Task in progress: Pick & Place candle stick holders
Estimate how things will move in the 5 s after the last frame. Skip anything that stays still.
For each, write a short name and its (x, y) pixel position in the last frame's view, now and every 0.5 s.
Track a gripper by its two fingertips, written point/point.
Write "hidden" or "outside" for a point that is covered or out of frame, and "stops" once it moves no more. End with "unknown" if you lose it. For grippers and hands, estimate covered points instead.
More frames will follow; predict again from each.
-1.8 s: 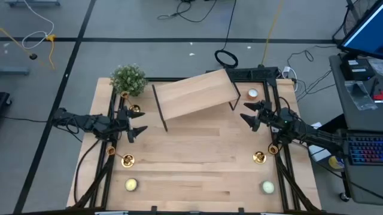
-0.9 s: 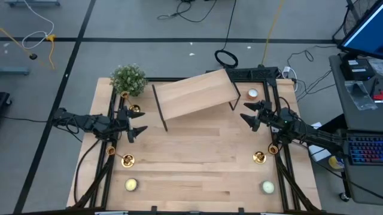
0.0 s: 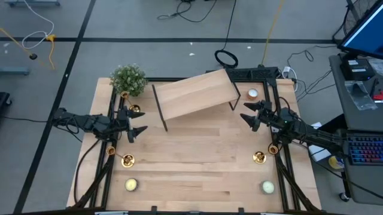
robot's left gripper: (146, 115)/(148, 127) (146, 115)/(148, 127) (146, 115)/(148, 127) (146, 115)/(148, 126) (141, 109)/(138, 119) (143, 102)/(145, 112) (133, 96)/(141, 103) (135, 98)/(143, 105) (129, 107)/(141, 110) (120, 98)/(134, 98) (120, 95)/(134, 97)
robot's right gripper: (240, 115)/(243, 106) (240, 115)/(243, 106) (241, 113)/(244, 104) (244, 109)/(245, 101) (246, 108)/(247, 99) (250, 106)/(249, 97) stops

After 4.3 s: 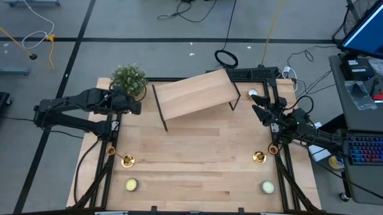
short brass candlestick holder: hidden hidden hidden (130, 103) (130, 103) (130, 103) (130, 103) (130, 103) (130, 103) (136, 102) (140, 101)
robot's left gripper: (123, 104)/(137, 106) (119, 96)/(133, 97) (118, 94)/(133, 95) (116, 94)/(131, 94) (118, 94)/(133, 95) (118, 94)/(131, 94) (120, 94)/(128, 94) (121, 94)/(127, 94) (122, 95)/(127, 95) (124, 97)/(129, 98) (127, 89)/(132, 89)

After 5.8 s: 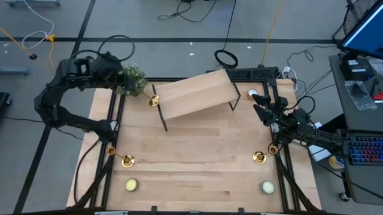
short brass candlestick holder: (143, 93) (161, 85) (168, 80) (168, 78) (168, 78) (168, 84) (166, 83) stops
robot's left gripper: (128, 80)/(133, 81) (152, 69)/(157, 71) (159, 67)/(164, 70) (158, 64)/(163, 66) (159, 63)/(164, 66) (161, 69)/(165, 72) (161, 69)/(165, 72) (159, 67)/(166, 73) (157, 66)/(164, 72) (150, 71)/(158, 76) (154, 102)/(161, 106)

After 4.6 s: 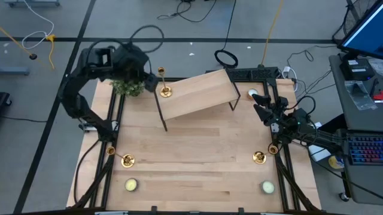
robot's left gripper: (151, 76)/(159, 81) (154, 108)/(161, 113) (127, 147)/(136, 150) (113, 148)/(122, 148) (103, 152)/(114, 153) (102, 152)/(112, 154) (103, 151)/(113, 152) (101, 151)/(111, 153) (100, 151)/(110, 152) (108, 150)/(108, 150) (112, 147)/(112, 147)

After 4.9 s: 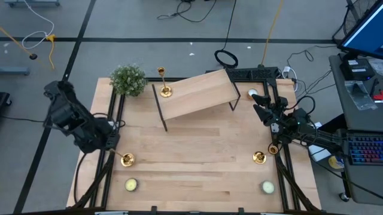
tall brass candlestick holder: (119, 154) (144, 148) (174, 140) (188, 118) (183, 99) (178, 93) (179, 98) (179, 99) (180, 99) (182, 98) (184, 98)
robot's left gripper: (109, 149)/(110, 149) (130, 142)/(130, 142) (165, 135)/(165, 135) (178, 117)/(178, 117) (164, 91)/(164, 91) (164, 92)/(164, 92) (164, 95)/(164, 95) (164, 96)/(164, 96) (165, 95)/(165, 95) (169, 96)/(169, 96) (173, 95)/(173, 95)
robot's right gripper: (251, 106)/(250, 97) (251, 106)/(250, 97) (251, 106)/(250, 97) (251, 106)/(250, 97) (251, 106)/(250, 97) (253, 104)/(251, 96) (236, 99)/(238, 85) (208, 101)/(207, 83) (188, 108)/(187, 88) (177, 107)/(177, 87) (172, 110)/(171, 89)

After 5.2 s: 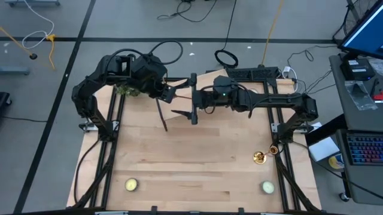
robot's left gripper: (173, 95)/(173, 95) (173, 95)/(173, 95) (174, 95)/(174, 95) (173, 97)/(173, 97) (173, 97)/(173, 97) (175, 97)/(175, 97) (178, 98)/(178, 98) (177, 98)/(178, 98) (175, 97)/(177, 99) (174, 95)/(177, 97) (172, 86)/(174, 88)
robot's right gripper: (171, 108)/(171, 87) (171, 104)/(172, 88) (171, 100)/(172, 89) (172, 97)/(172, 92) (172, 97)/(172, 93) (172, 100)/(173, 91) (172, 98)/(173, 92) (173, 96)/(173, 91) (173, 95)/(173, 90) (173, 95)/(174, 90) (173, 91)/(174, 87)

